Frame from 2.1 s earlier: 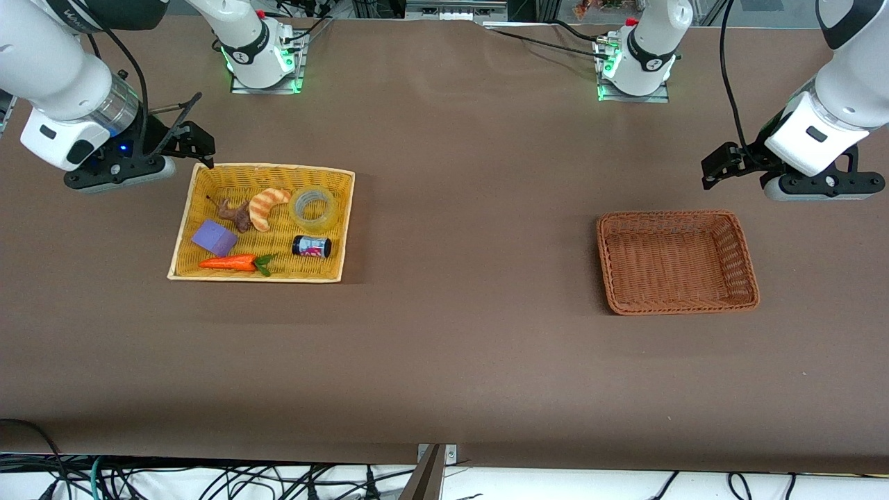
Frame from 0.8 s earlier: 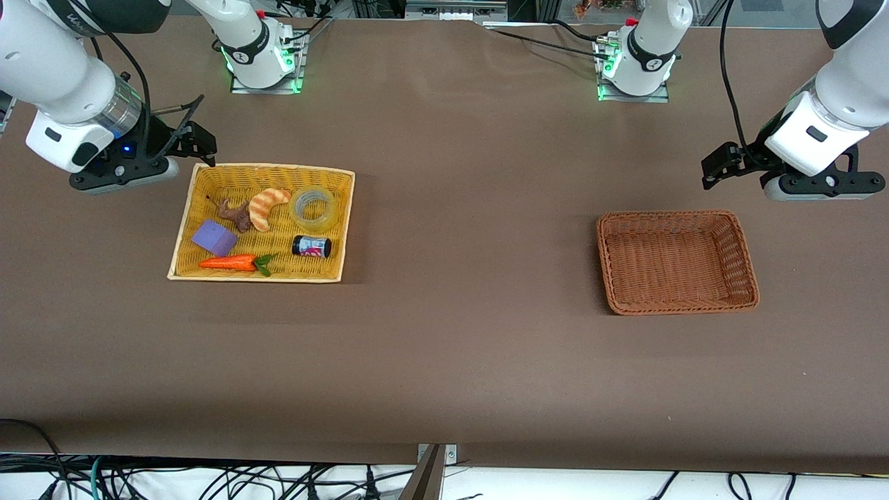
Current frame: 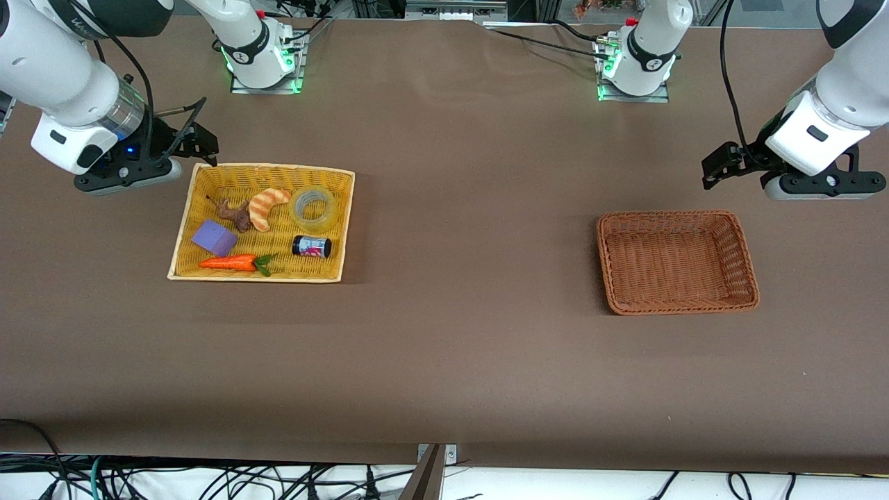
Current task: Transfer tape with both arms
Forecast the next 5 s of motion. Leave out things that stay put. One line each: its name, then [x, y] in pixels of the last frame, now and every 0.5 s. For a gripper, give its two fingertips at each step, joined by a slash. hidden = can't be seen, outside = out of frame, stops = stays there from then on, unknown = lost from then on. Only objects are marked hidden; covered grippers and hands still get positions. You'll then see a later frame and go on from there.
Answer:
yellow tape roll: [314, 207] [314, 207] [314, 207] [314, 207] [314, 207] [316, 208] [322, 211] [372, 204] [443, 203] [482, 209] [480, 212]
robot's right gripper: [162, 173]/[212, 162] [194, 186]/[242, 177] [255, 217]/[296, 211] [272, 208]/[308, 203] [281, 208]/[312, 203] [294, 209]/[302, 208] [293, 213]/[302, 212] [346, 203]/[355, 202] [434, 198]/[443, 199] [459, 204]/[468, 205] [447, 212]/[474, 216]

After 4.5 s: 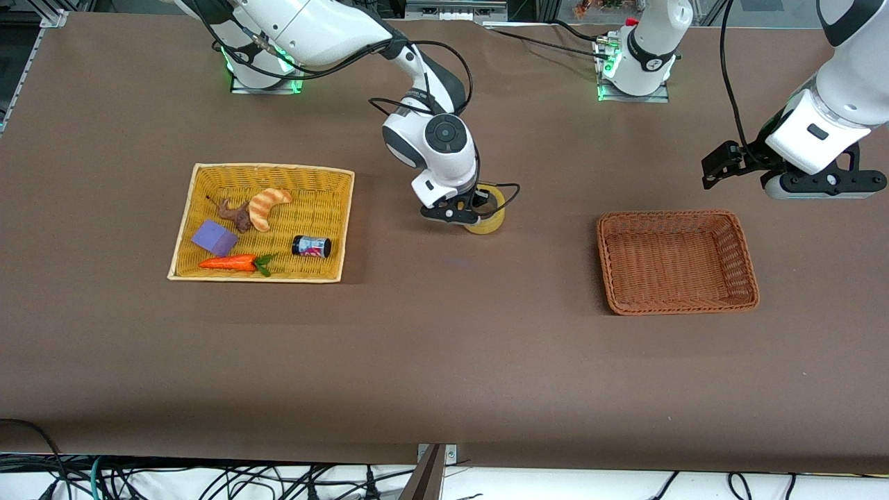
yellow tape roll: [482, 210] [480, 212] [479, 212] [479, 212] [479, 212] [479, 212] [479, 212] [479, 212] [517, 201] [612, 225] [644, 251]
robot's left gripper: [707, 183]/[760, 183] [707, 183]/[760, 183] [704, 183]/[758, 183] [634, 161]/[686, 169] [522, 188]/[560, 206] [478, 205]/[510, 224] [483, 209]/[509, 228] [493, 219]/[500, 224] [526, 211]/[534, 216] [634, 225]/[645, 227] [664, 258]/[674, 260]
robot's right gripper: [459, 205]/[467, 206] [444, 213]/[473, 218] [356, 211]/[400, 215] [226, 195]/[275, 188] [141, 193]/[191, 177] [142, 191]/[191, 172] [141, 189]/[190, 173] [132, 186]/[183, 181] [115, 186]/[166, 183] stops

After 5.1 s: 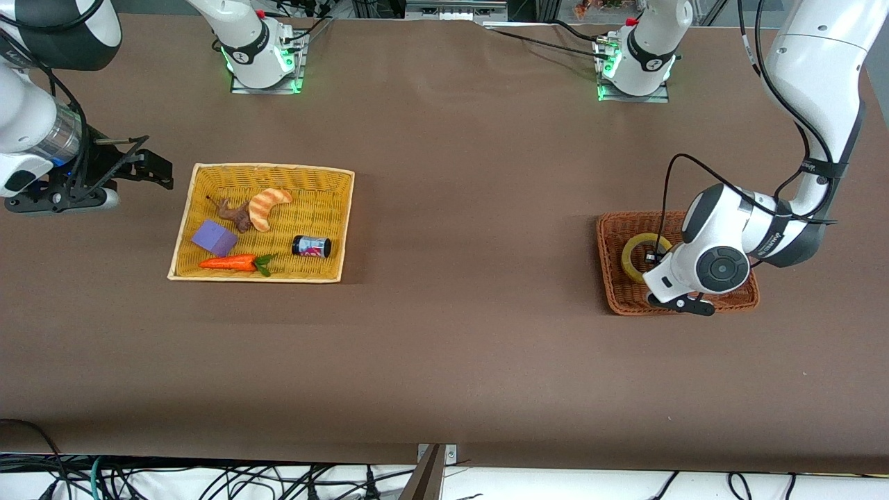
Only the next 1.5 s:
robot's left gripper: [664, 259]/[674, 260] [663, 266]/[698, 271] [703, 231]/[762, 233] [717, 232]/[773, 232]

